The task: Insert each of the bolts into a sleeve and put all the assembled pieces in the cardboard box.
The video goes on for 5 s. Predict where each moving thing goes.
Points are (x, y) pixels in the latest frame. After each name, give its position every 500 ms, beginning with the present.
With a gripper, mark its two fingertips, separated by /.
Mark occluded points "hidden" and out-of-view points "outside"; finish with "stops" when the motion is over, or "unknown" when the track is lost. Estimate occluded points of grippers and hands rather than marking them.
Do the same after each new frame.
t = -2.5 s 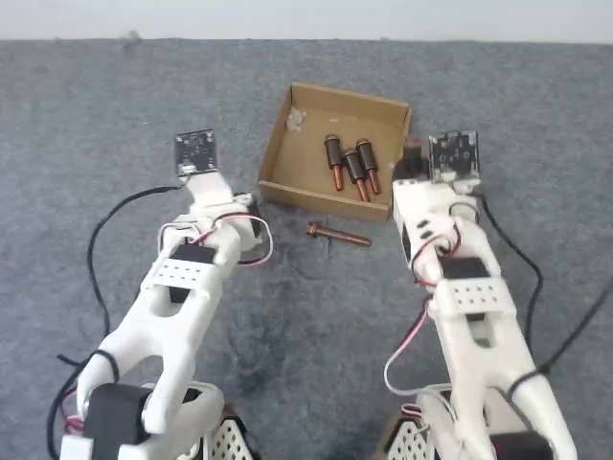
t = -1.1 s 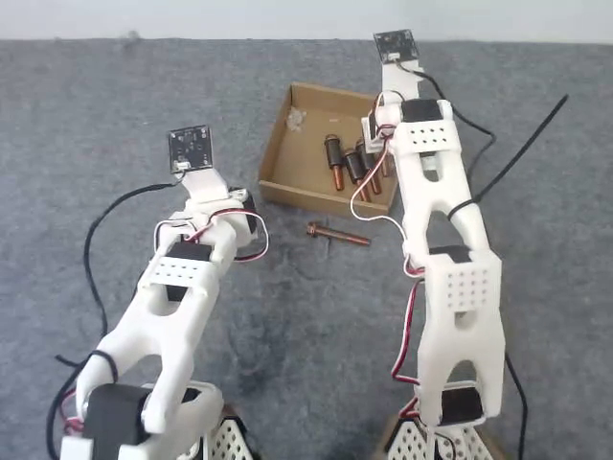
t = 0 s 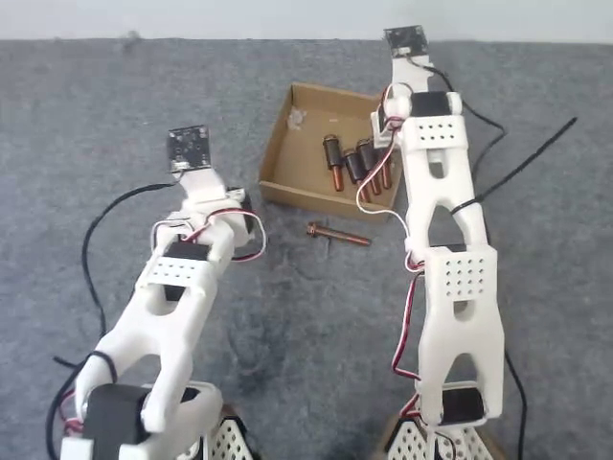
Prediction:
left gripper: (226, 206)/(235, 204) (175, 206)/(183, 202) (127, 208)/(133, 202) (112, 211)/(118, 204) (112, 211)/(118, 204) (81, 219)/(86, 212) (75, 220)/(80, 213) stops
right gripper: (376, 151)/(401, 148) (354, 155)/(377, 149) (322, 166)/(344, 156) (274, 217)/(285, 195) (247, 245)/(250, 217) (236, 251)/(238, 223) (234, 252)/(235, 224) (232, 251)/(232, 225) (226, 247)/(230, 223) (225, 250)/(227, 230) (227, 249)/(229, 231)

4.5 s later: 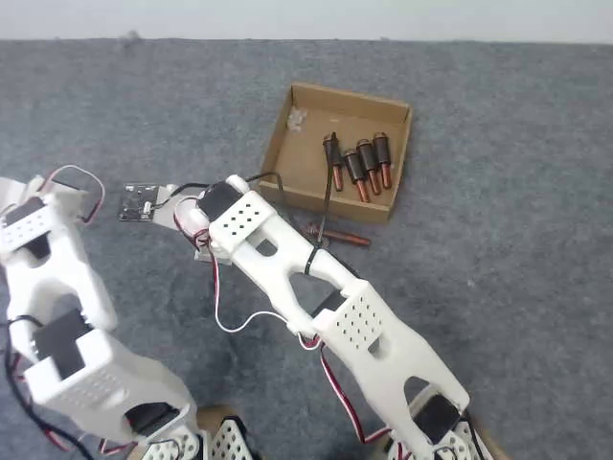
left gripper: (76, 219)/(80, 213) (76, 219)/(80, 213) (93, 213)/(98, 207) (110, 206)/(116, 201) (117, 204)/(124, 198) (125, 201)/(131, 195) (155, 202)/(163, 198) (221, 217)/(231, 215) (300, 241)/(313, 241) (311, 239)/(324, 237) (322, 237)/(334, 233)
right gripper: (225, 250)/(227, 230) (227, 249)/(229, 231) (252, 235)/(259, 219) (277, 221)/(289, 207) (319, 228)/(332, 214) (353, 261)/(368, 250) (370, 289)/(385, 278) (397, 273)/(414, 264) (400, 268)/(418, 261) (404, 268)/(422, 261) (408, 268)/(426, 261)

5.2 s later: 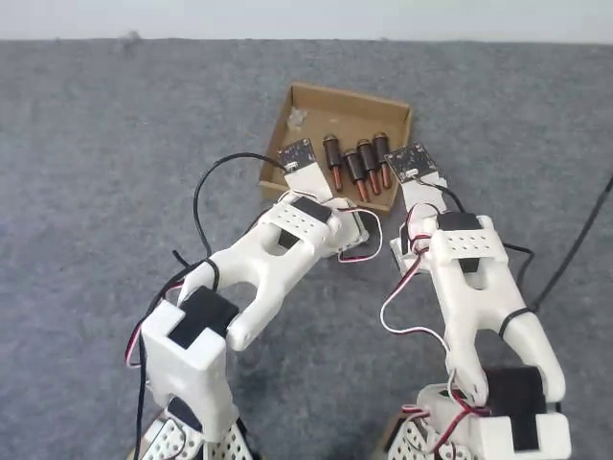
copper bolt: hidden (325, 249) (307, 256) (282, 244) (259, 218) (259, 218) (259, 218) (259, 218) (256, 199) (261, 174) (275, 177)
black sleeve: hidden hidden hidden hidden hidden (336, 249) (324, 214) (309, 235) (313, 246) stops
left gripper: (327, 236)/(338, 231) (320, 236)/(331, 234) (302, 242)/(313, 242) (276, 231)/(288, 230) (251, 206)/(262, 203) (251, 206)/(262, 203) (251, 206)/(262, 203) (251, 206)/(262, 203) (249, 188)/(261, 186) (254, 165)/(266, 164) (269, 167)/(281, 167)
right gripper: (410, 267)/(428, 261) (410, 267)/(428, 261) (410, 267)/(428, 261) (388, 270)/(407, 264) (352, 273)/(372, 268) (326, 252)/(347, 243) (312, 215)/(333, 206) (298, 234)/(319, 225) (302, 244)/(323, 235) stops

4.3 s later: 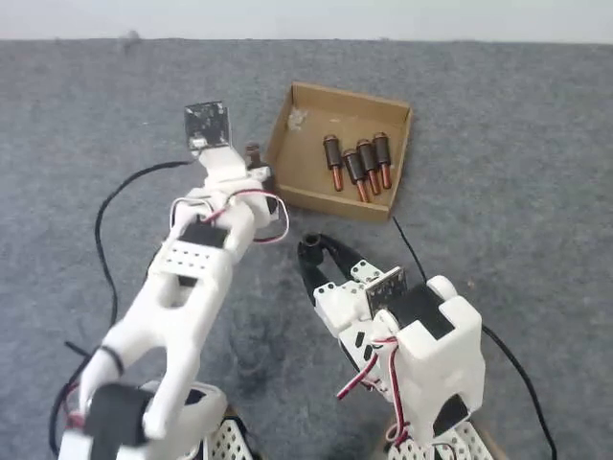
copper bolt: (255, 172) (269, 176) (284, 179) (295, 186) (304, 196) (310, 202) (311, 203) (313, 208) (316, 217) (332, 232) (333, 233)
black sleeve: (312, 247) (312, 247) (312, 247) hidden hidden hidden hidden hidden (321, 233) (332, 229) (333, 229)
left gripper: (248, 165)/(261, 163) (263, 166)/(275, 166) (278, 167)/(290, 169) (289, 175)/(301, 178) (298, 188)/(311, 191) (304, 195)/(316, 199) (305, 196)/(317, 199) (307, 201)/(320, 204) (310, 208)/(324, 212) (306, 211)/(341, 235) (289, 204)/(334, 221)
right gripper: (301, 245)/(322, 237) (301, 245)/(322, 237) (301, 245)/(322, 237) (301, 246)/(322, 237) (301, 246)/(322, 237) (301, 246)/(322, 237) (303, 244)/(324, 236) (306, 239)/(327, 231) (310, 232)/(331, 222) (322, 226)/(344, 218) (323, 227)/(345, 218)

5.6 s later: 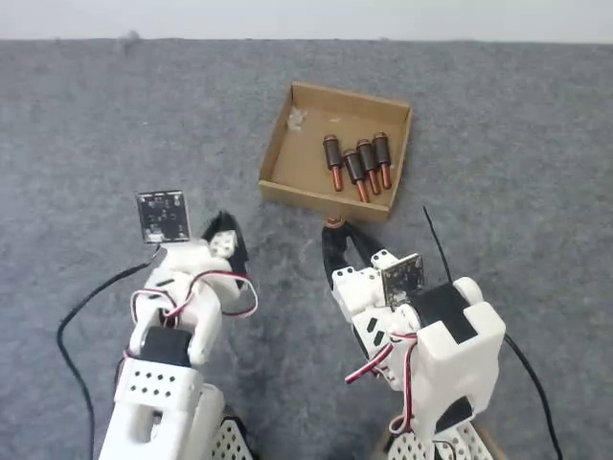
copper bolt: (334, 241) (337, 250) (340, 258) (350, 252) (370, 222) (368, 172) (363, 175) (361, 181) stops
black sleeve: (334, 237) (337, 246) (339, 254) (349, 247) (369, 217) (366, 167) (360, 170) hidden (359, 181) stops
copper bolt in black sleeve: (334, 161) (334, 161) (334, 161) (334, 161) (334, 161) (334, 161) (334, 161) (333, 161) (319, 163) stops
copper bolt in black sleeve: (356, 173) (356, 173) (356, 173) (356, 173) (356, 173) (356, 173) (356, 173) (353, 174) (340, 176) stops
left gripper: (220, 213)/(228, 214) (212, 240)/(220, 241) (203, 267)/(212, 268) (205, 289)/(214, 290) (222, 302)/(231, 305) (222, 302)/(231, 305) (222, 302)/(231, 305) (222, 297)/(231, 300) (214, 265)/(222, 267) (209, 254)/(216, 256) (209, 258)/(217, 260)
right gripper: (324, 233)/(345, 224) (326, 243)/(347, 235) (328, 253)/(350, 245) (338, 247)/(359, 240) (358, 218)/(378, 211) (356, 170)/(376, 163) (351, 172)/(370, 166) (347, 179)/(369, 171) (358, 172)/(382, 165) (388, 190)/(408, 185) (405, 216)/(421, 214)

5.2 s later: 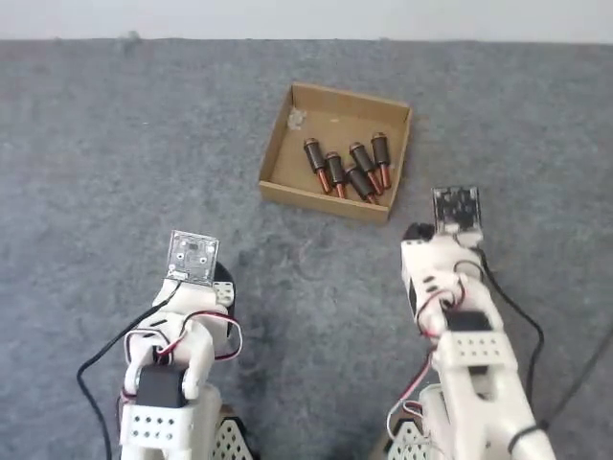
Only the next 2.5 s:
cardboard box: (336, 152) (336, 152) (336, 152) (358, 164) (395, 183) (432, 202)
copper bolt: (362, 185) (362, 185) (362, 185) (382, 198) (415, 219) (448, 241)
black sleeve: (359, 181) (359, 181) (359, 181) (379, 194) (412, 216) (445, 237)
copper bolt in black sleeve: (383, 160) (383, 160) (383, 160) (400, 172) (429, 191) (458, 210)
copper bolt in black sleeve: (317, 164) (317, 164) (317, 164) (337, 176) (369, 195) (402, 215)
copper bolt in black sleeve: (337, 176) (337, 176) (337, 176) (356, 187) (387, 204) (418, 221)
copper bolt in black sleeve: (367, 167) (367, 167) (367, 167) (387, 180) (419, 202) (452, 225)
left gripper: (210, 261)/(217, 263) (210, 271)/(218, 273) (211, 282)/(219, 284) stops
right gripper: (411, 227)/(424, 225) (394, 270)/(406, 267) (377, 313)/(387, 309) (371, 331)/(379, 326) stops

